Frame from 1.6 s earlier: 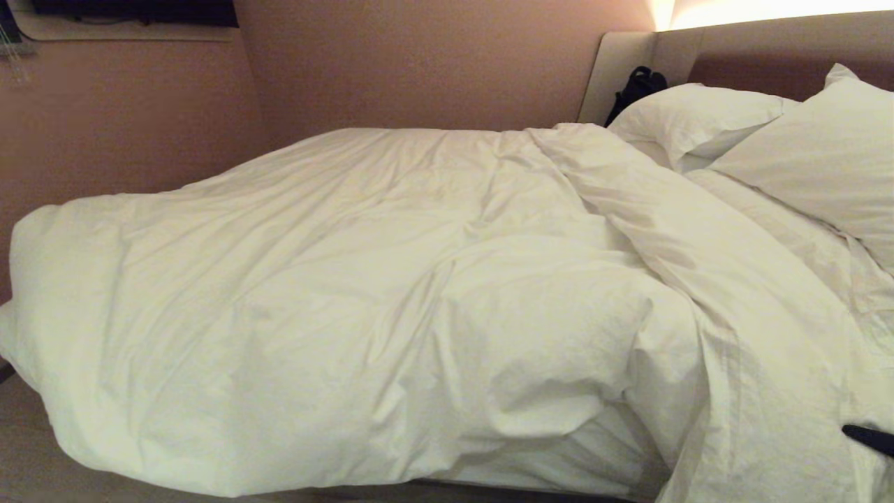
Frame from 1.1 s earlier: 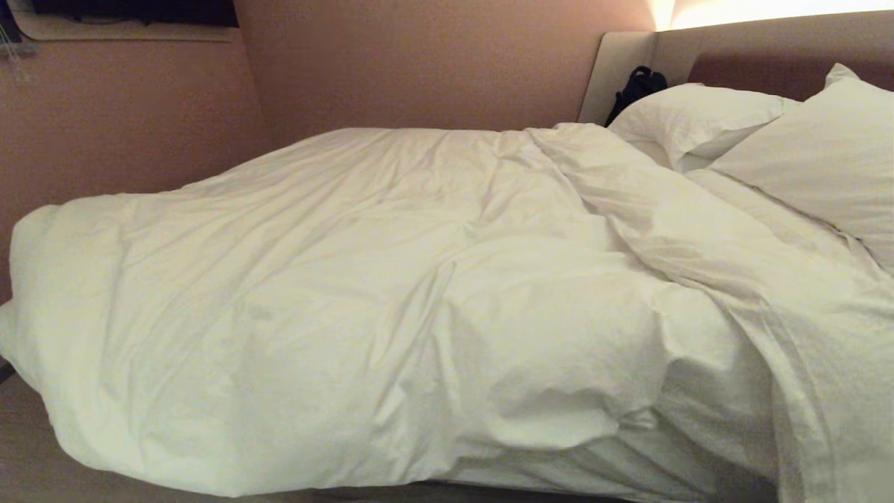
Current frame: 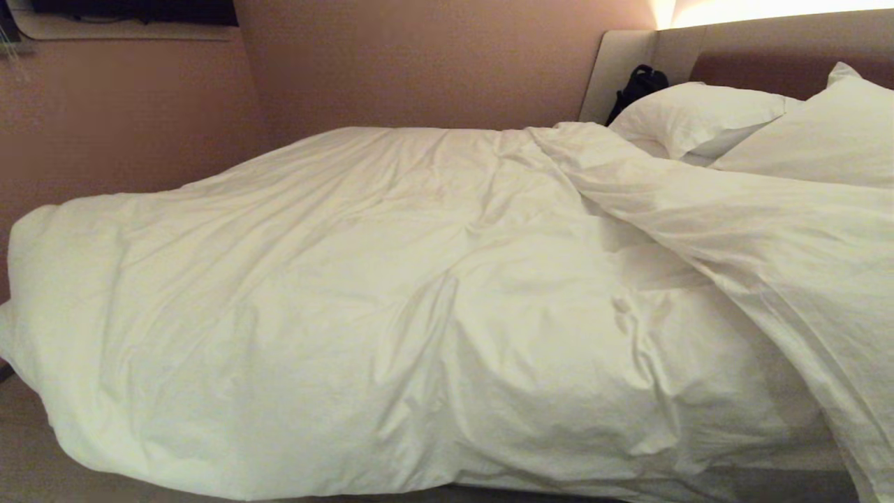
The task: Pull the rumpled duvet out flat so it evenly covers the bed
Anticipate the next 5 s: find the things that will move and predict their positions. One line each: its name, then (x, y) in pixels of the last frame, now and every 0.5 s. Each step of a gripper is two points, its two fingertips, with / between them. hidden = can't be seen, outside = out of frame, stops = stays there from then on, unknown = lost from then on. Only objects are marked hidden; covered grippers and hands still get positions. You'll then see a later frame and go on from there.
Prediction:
robot's right gripper: outside outside outside outside outside outside outside outside outside (837, 429)/(837, 429) (784, 389)/(784, 389)

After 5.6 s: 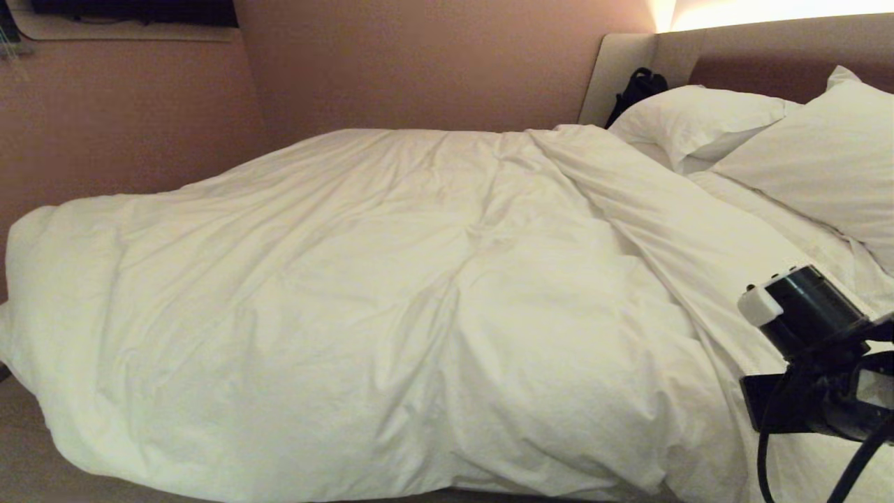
robot's right gripper: (742, 393)/(799, 390) (713, 411)/(796, 403) (694, 413)/(785, 406) (714, 403)/(812, 396) (731, 402)/(827, 397) (786, 375)/(786, 375) (832, 308)/(833, 307) (848, 265)/(848, 265) (759, 296)/(759, 296) (695, 318)/(696, 318) (675, 347)/(702, 351)

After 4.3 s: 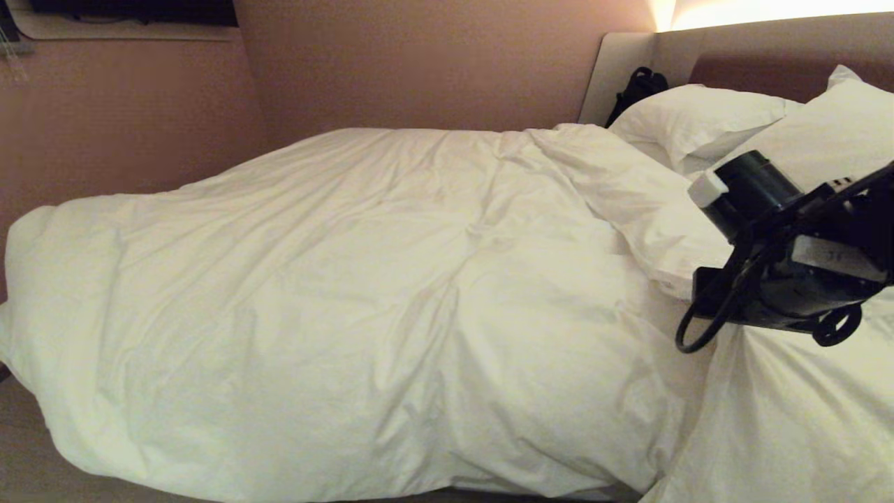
robot's right gripper: (718, 307)/(718, 307) (688, 344)/(688, 344) (668, 347)/(723, 354) (753, 388)/(843, 394) outside (890, 490)/(890, 490) (891, 466)/(892, 467) outside outside outside outside

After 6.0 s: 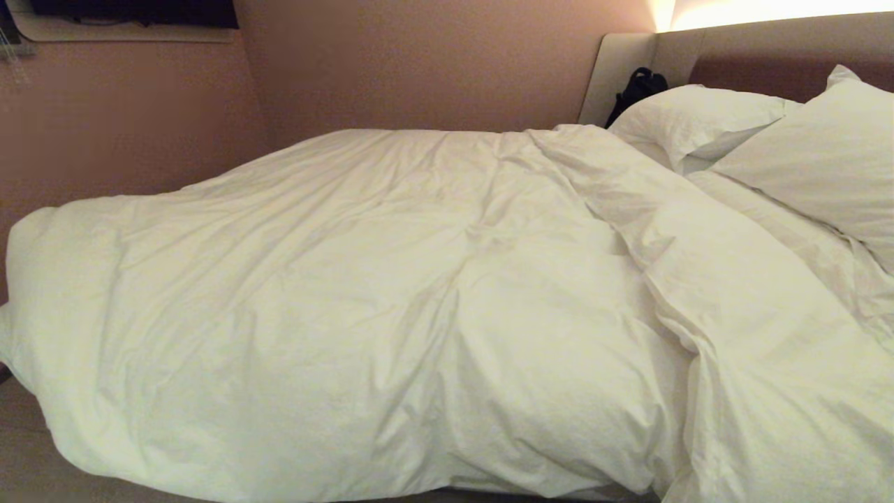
robot's right gripper: (887, 487)/outside outside outside outside outside outside outside outside/(869, 499) outside/(859, 482) outside/(835, 485) outside/(829, 489)

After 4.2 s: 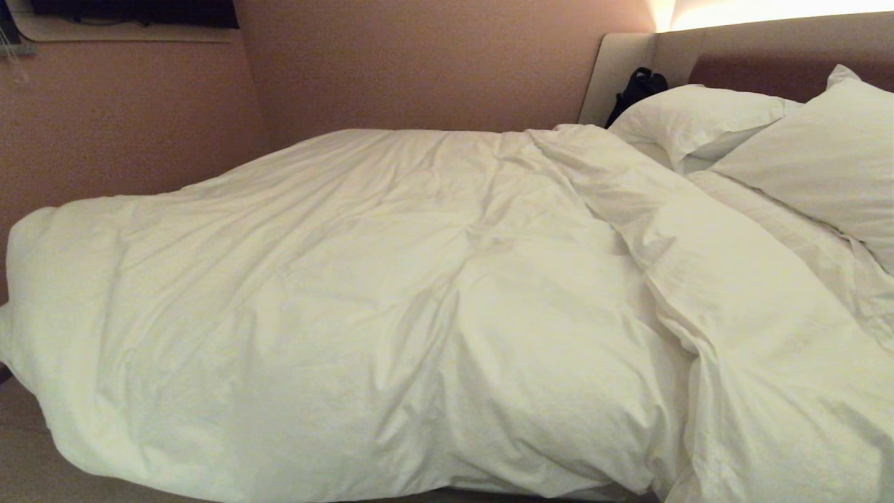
robot's right gripper: outside/(844, 484) outside/(831, 488) outside/(827, 495) outside outside outside outside outside outside outside outside

